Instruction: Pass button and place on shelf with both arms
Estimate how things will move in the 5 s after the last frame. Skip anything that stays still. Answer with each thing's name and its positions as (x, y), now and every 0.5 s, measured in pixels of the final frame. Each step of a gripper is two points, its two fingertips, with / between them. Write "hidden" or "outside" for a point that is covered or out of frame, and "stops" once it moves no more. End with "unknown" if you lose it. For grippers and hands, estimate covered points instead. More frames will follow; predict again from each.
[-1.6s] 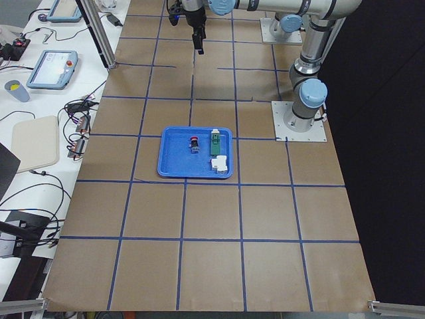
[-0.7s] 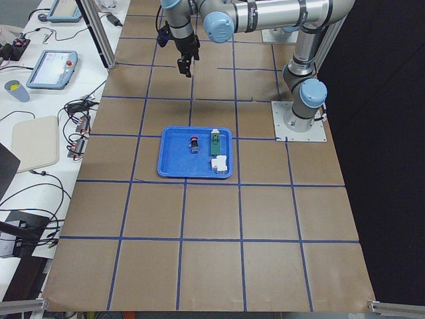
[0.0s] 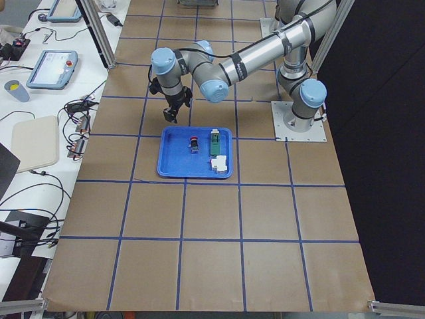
robot's left gripper: (177, 121)/(189, 107) (178, 136)/(193, 125) (181, 145)/(199, 139) (186, 147)/(204, 144) (188, 149)/(204, 146) (190, 147)/(198, 145) (179, 112)/(187, 111) (180, 68)/(188, 68) (191, 34)/(198, 34) (201, 14)/(208, 15) (204, 8)/(211, 9)
robot's right gripper: outside outside outside outside outside outside (224, 1)/outside (222, 1)/outside outside stops

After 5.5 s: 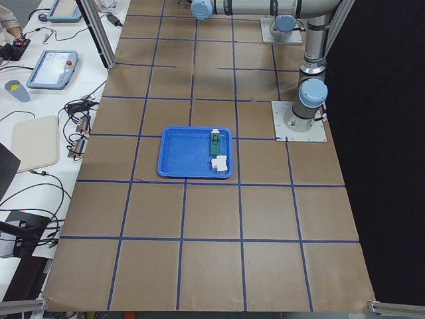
robot's left gripper: (204, 7)/(211, 8) (204, 6)/(211, 7) (204, 4)/(211, 5) (204, 3)/(211, 4) (205, 2)/(212, 3) (207, 1)/(214, 2) stops

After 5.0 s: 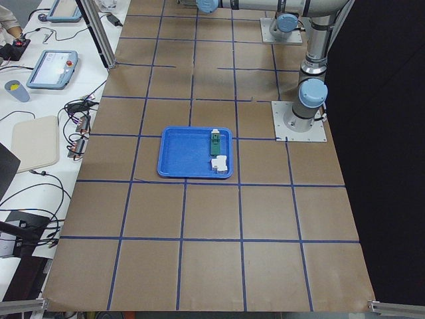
robot's left gripper: outside outside (199, 2)/(216, 3) (193, 19)/(211, 15) (189, 32)/(206, 25) (186, 42)/(200, 31) (198, 46)/(202, 32) (204, 46)/(207, 32) stops

